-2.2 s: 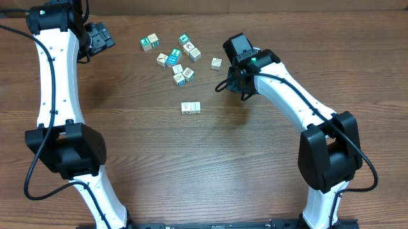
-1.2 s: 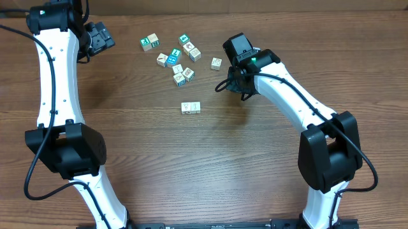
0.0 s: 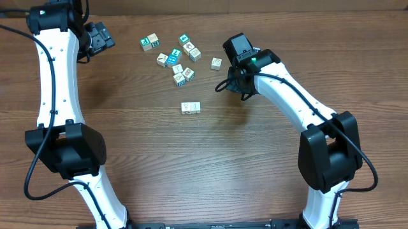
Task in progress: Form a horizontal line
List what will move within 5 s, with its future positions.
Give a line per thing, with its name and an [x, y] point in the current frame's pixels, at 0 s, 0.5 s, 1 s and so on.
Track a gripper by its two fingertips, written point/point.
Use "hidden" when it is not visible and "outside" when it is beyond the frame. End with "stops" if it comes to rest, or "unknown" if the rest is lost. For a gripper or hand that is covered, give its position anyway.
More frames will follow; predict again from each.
robot's right gripper: [239, 85]/[245, 86] [239, 85]/[245, 86] [240, 84]/[247, 85] [240, 85]/[247, 86] [235, 91]/[244, 91] [233, 94]/[245, 94] [232, 98]/[244, 99] [232, 98]/[243, 99] [232, 98]/[243, 99] [224, 96]/[250, 100] [226, 96]/[249, 100]

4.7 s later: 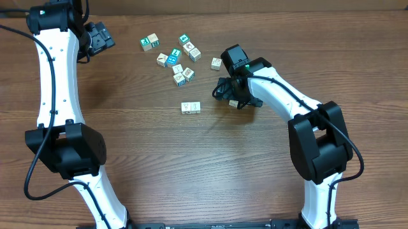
cream wooden letter block: [235, 102] [235, 102] [235, 102] [235, 102] [235, 102] [235, 102] [232, 104] [229, 105] [229, 105] [228, 106] [226, 105]
robot's right gripper: [223, 96]/[251, 100] [227, 97]/[248, 100] [228, 97]/[247, 100] [231, 98]/[244, 100] [231, 97]/[243, 99] [233, 99]/[240, 101] [231, 102]/[237, 103] [228, 103]/[234, 104] [228, 103]/[233, 104] [226, 103]/[231, 103] [224, 103]/[230, 103]

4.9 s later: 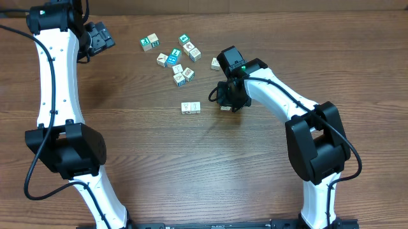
cream wooden letter block: [226, 105] [226, 105] [224, 102] [224, 102] [224, 102] [224, 101] [222, 101] [218, 103] stops
robot's right gripper: [224, 103]/[230, 103] [224, 103]/[230, 103] [223, 101]/[228, 101] [223, 100]/[228, 101] [223, 100]/[228, 101] [223, 100]/[228, 100] [221, 99]/[226, 100] [216, 101]/[221, 101] stops

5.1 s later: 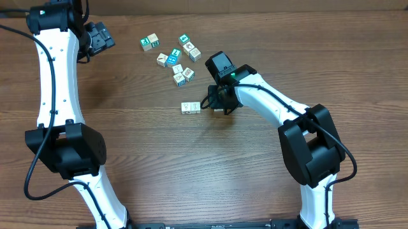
robot's right gripper: [215, 104]/[224, 103] [210, 97]/[223, 96] [224, 92]/[235, 93] [233, 99]/[235, 99] [232, 102]/[232, 102] [228, 103]/[228, 103] [226, 105]/[226, 105] [226, 106]/[226, 106] [224, 107]/[224, 107] [220, 108]/[220, 108] [219, 108]/[219, 108]

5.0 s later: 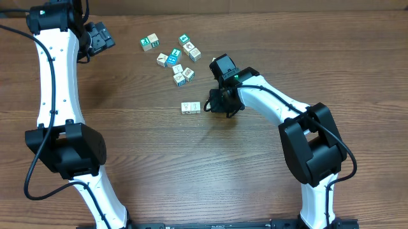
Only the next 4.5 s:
robot's right gripper: [219, 108]/[219, 108] [224, 103]/[224, 103] [220, 105]/[220, 105] [217, 107]/[217, 107] [213, 109]/[213, 109] [215, 108]/[215, 108] [215, 83]/[215, 83] [210, 60]/[210, 60] [205, 83]/[205, 83] [203, 88]/[203, 88]

